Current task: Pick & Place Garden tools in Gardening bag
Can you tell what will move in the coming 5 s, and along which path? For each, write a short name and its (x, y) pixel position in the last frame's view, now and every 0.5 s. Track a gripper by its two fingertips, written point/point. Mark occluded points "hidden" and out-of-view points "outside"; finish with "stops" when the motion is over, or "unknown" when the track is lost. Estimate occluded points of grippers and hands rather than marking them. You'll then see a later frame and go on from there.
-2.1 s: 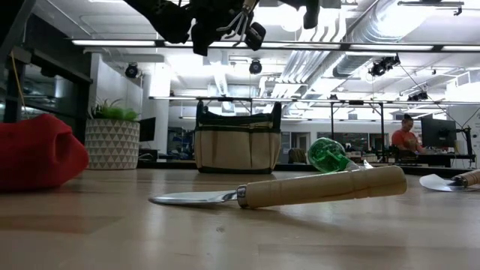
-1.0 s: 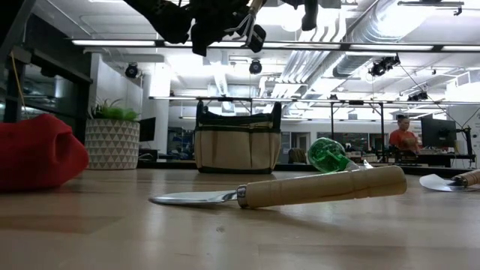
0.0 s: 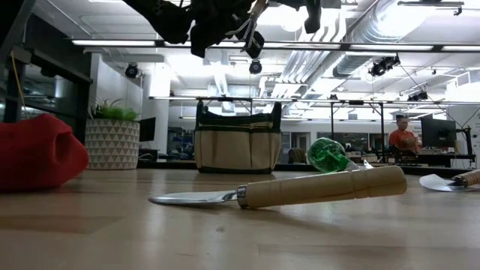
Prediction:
wooden-handled hand rake: (257, 13) (267, 32) (262, 52) (240, 72) (238, 82) (237, 92) (235, 91) (240, 97) (239, 103) (241, 113) (241, 113)
robot's left gripper: (265, 4)/outside (242, 5)/outside (210, 27)/(208, 19) (171, 43)/(172, 37) (145, 57)/(146, 50) (145, 58)/(146, 51) (145, 58)/(146, 51) (145, 58)/(146, 51) stops
robot's right gripper: outside (266, 3)/(268, 8) (264, 27)/(268, 31) (232, 45)/(237, 47) (237, 59)/(241, 60) (233, 72)/(237, 74) (233, 71)/(237, 72) (237, 76)/(241, 77) (236, 83)/(240, 85) (239, 93)/(243, 94) (232, 91)/(242, 95)

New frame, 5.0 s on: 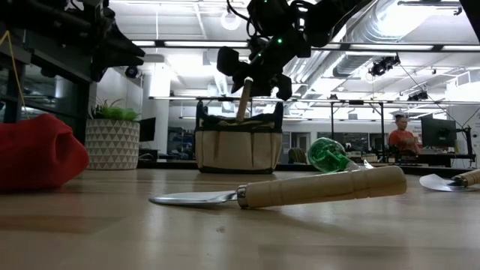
wooden-handled hand rake: (241, 113) (241, 113) (241, 113) (241, 113) (239, 116) (234, 122) (231, 125) stops
robot's right gripper: (232, 91)/(242, 95) (232, 73)/(236, 75) (248, 66)/(248, 66) (245, 71)/(245, 71) (248, 75)/(248, 75) (240, 92)/(240, 92) (236, 88)/(236, 88) (238, 77)/(238, 77) (286, 85)/(287, 85) (321, 106)/(331, 108) (330, 141)/(350, 144)

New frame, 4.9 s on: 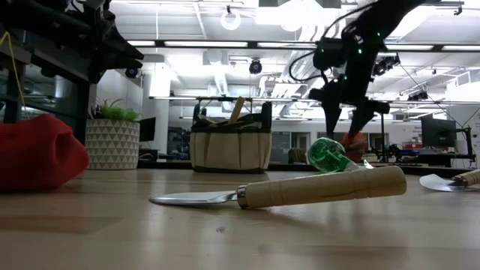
green spray bottle: (337, 159) (337, 159) (337, 159) (336, 159) (333, 154) (310, 109) (273, 58) (245, 57) (228, 78) (229, 91) (229, 99)
robot's right gripper: (329, 136)/(349, 139) (329, 153)/(348, 155) (330, 175)/(349, 175) (333, 176)/(347, 175) (337, 174)/(345, 174) (309, 127)/(316, 130) (269, 62)/(273, 66) (233, 67)/(237, 71) (223, 91)/(227, 95) (228, 106)/(233, 108) (235, 116)/(240, 117)

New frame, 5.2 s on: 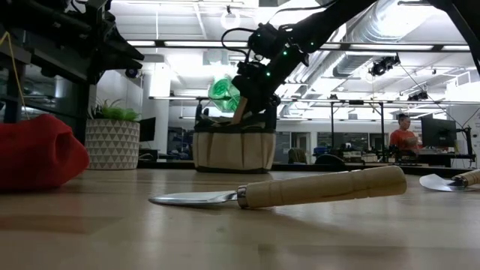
green spray bottle: (229, 100) (227, 109) (227, 109) (226, 110) (226, 112) (225, 114) stops
robot's right gripper: (235, 117)/(241, 118) (235, 116)/(242, 117) (233, 86)/(240, 88) (224, 61)/(224, 61) (220, 85)/(220, 85) (221, 92)/(221, 92) (223, 91)/(223, 91) (233, 105)/(233, 105) (235, 99)/(235, 99) (258, 101)/(258, 101) (266, 107)/(266, 107)

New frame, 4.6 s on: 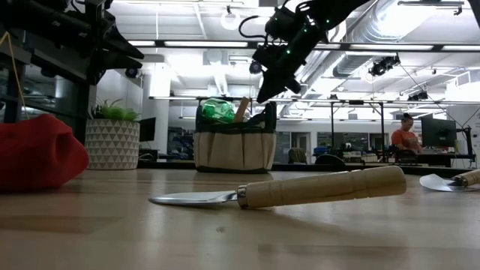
wooden-handled hand rake: (235, 125) (235, 125) (235, 125) (235, 125) (236, 125) (245, 124) (244, 114) (242, 103) (247, 100) (253, 103) (253, 103)
green spray bottle: (225, 116) (225, 116) (225, 116) (225, 116) (225, 116) (233, 116) (231, 109) (230, 102) (231, 97) stops
beige and green gardening bag: (235, 140) (235, 140) (235, 140) (235, 140) (237, 140) (246, 140) (251, 135) (255, 131) stops
robot's right gripper: (258, 101)/(258, 101) (266, 105)/(266, 105) (272, 109)/(281, 114) (266, 116)/(276, 123) (268, 121)/(276, 125) (279, 118)/(279, 118) (310, 109)/(310, 109) (302, 91)/(302, 91) (302, 97)/(303, 98) (300, 100)/(302, 102) (290, 86)/(299, 97)

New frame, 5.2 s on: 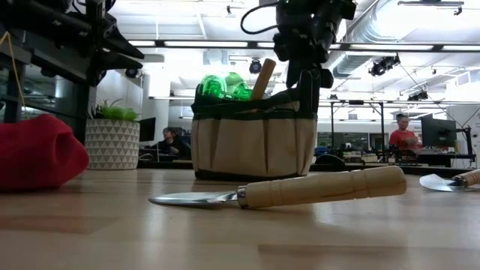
wooden-handled hand rake: (253, 103) (256, 103) (258, 104) (260, 104) (274, 109) (289, 122) (295, 140) (282, 130) (274, 124) stops
green spray bottle: (233, 95) (235, 95) (236, 95) (238, 95) (245, 93) (256, 93) (264, 97) (257, 106) (253, 112) stops
beige and green gardening bag: (255, 133) (256, 133) (256, 133) (257, 133) (262, 133) (266, 132) (263, 131) (263, 137) stops
robot's right gripper: (287, 88)/(294, 98) (286, 93)/(290, 102) (284, 102)/(288, 109) (287, 110)/(288, 112) (289, 113)/(289, 113) (285, 100)/(285, 100) (281, 112)/(281, 112) (281, 120)/(282, 120) (285, 121)/(286, 121) (276, 114)/(281, 118) (262, 97)/(269, 107)

